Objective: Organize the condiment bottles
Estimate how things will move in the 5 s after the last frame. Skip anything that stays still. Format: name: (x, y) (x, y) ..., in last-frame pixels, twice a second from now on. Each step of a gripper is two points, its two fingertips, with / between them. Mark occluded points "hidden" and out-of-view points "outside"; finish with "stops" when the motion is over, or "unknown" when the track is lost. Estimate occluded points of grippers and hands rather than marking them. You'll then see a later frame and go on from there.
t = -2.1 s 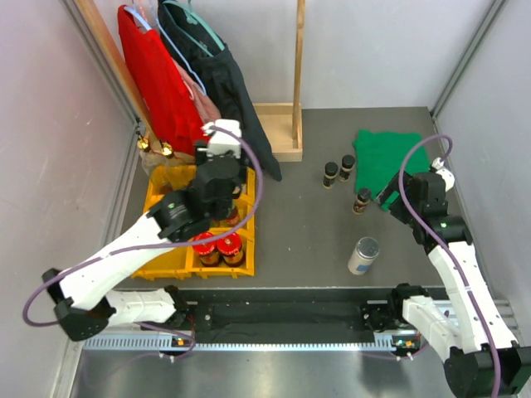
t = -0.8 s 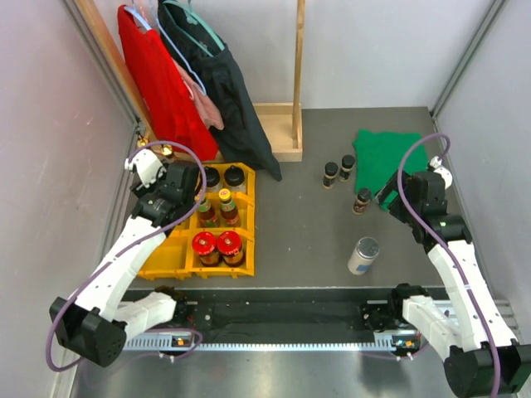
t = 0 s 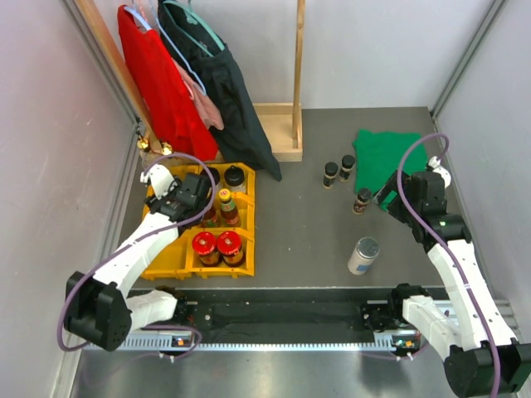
robot's left gripper: (161, 212)/(176, 199) (165, 215)/(179, 202) (158, 216)/(180, 195) (149, 206)/(171, 182) (189, 175)/(219, 166) (274, 187)/(298, 204) (341, 238)/(348, 265) (359, 244)/(366, 270) (366, 242)/(375, 266) (372, 240)/(381, 262) (372, 238)/(381, 255)

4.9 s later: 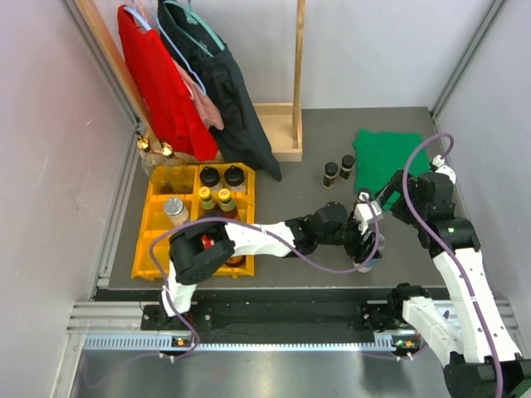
silver-lidded shaker jar with blue label: (368, 252) (339, 236) hidden hidden (173, 167) hidden hidden hidden hidden hidden hidden
robot's left gripper: (373, 238)/(382, 255) (344, 219)/(358, 236) (286, 187)/(307, 197) (238, 162)/(263, 163) (175, 152)/(200, 144) (143, 158)/(164, 145) (127, 186)/(142, 168) (137, 202)/(149, 184) (141, 211)/(151, 193) (143, 217)/(155, 196) (139, 215)/(153, 189)

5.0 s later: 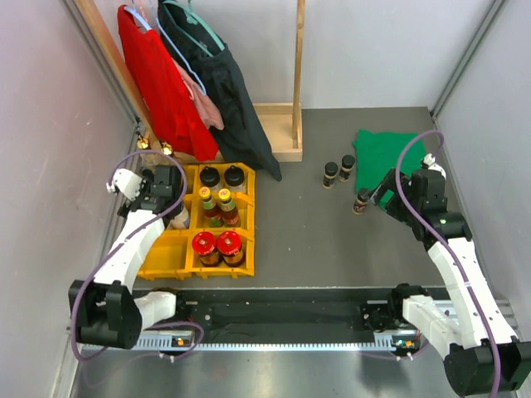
robot's left gripper: (139, 215)/(152, 188) (129, 203)/(146, 175) (180, 159)/(205, 150) (267, 168)/(290, 181) (302, 166)/(326, 178) (315, 164)/(338, 174) (322, 165)/(339, 172) (324, 166)/(334, 170) (308, 164)/(320, 170) (244, 169)/(260, 171) (189, 193)/(205, 190)
robot's right gripper: (371, 194)/(397, 210) (370, 195)/(396, 210) (366, 196)/(392, 211) (364, 197)/(389, 211) (364, 199)/(389, 212) (362, 202)/(387, 215) (360, 205)/(386, 218) stops

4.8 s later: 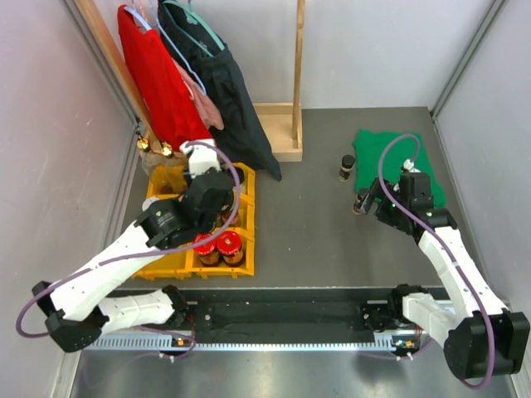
robot's left gripper: (208, 183)/(224, 181) (173, 205)/(188, 199) (166, 219)/(179, 211) (156, 231)/(168, 222) (165, 242)/(176, 234) (168, 244)/(178, 235) (164, 248)/(182, 231) (158, 231)/(180, 212) (171, 209)/(197, 197) (244, 187)/(271, 190) (311, 180)/(333, 192)
robot's right gripper: (359, 206)/(384, 218) (359, 206)/(384, 218) (358, 206)/(384, 218) (358, 207)/(384, 219) (358, 207)/(383, 219) (358, 207)/(383, 219) (358, 207)/(383, 219) (358, 207)/(383, 219) (359, 202)/(384, 214) (361, 202)/(387, 214) (370, 193)/(397, 207)

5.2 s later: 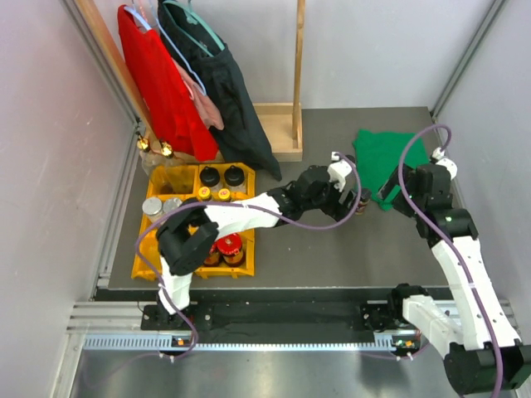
robot's left gripper: (336, 194)/(354, 209) (361, 189)/(376, 206) (358, 191)/(372, 204) (363, 190)/(371, 196) (352, 196)/(363, 204) (318, 210)/(331, 217) (280, 217)/(296, 220) (242, 210)/(259, 211) (212, 199)/(228, 195) (190, 180)/(205, 175) (171, 192)/(185, 184)
robot's right gripper: (382, 189)/(409, 205) (391, 190)/(419, 207) (392, 191)/(420, 208) (393, 192)/(421, 209) (387, 196)/(415, 212) (380, 197)/(408, 212) (373, 199)/(400, 212) stops

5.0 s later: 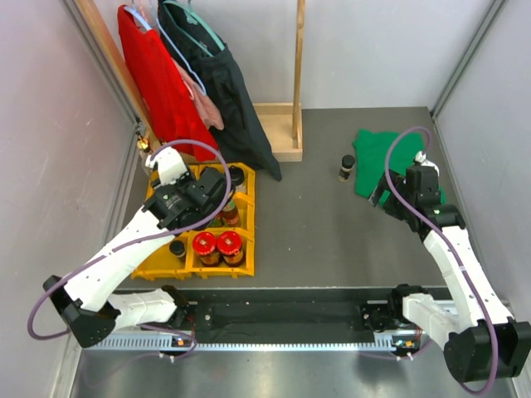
robot's left gripper: (169, 193)/(183, 185) (163, 206)/(175, 197) (157, 221)/(167, 209) (150, 223)/(159, 211) (146, 233)/(155, 221) (147, 245)/(156, 233) (152, 245)/(159, 233) (155, 245)/(163, 234) (156, 244)/(165, 232) (156, 244)/(166, 229) (146, 240)/(163, 214)

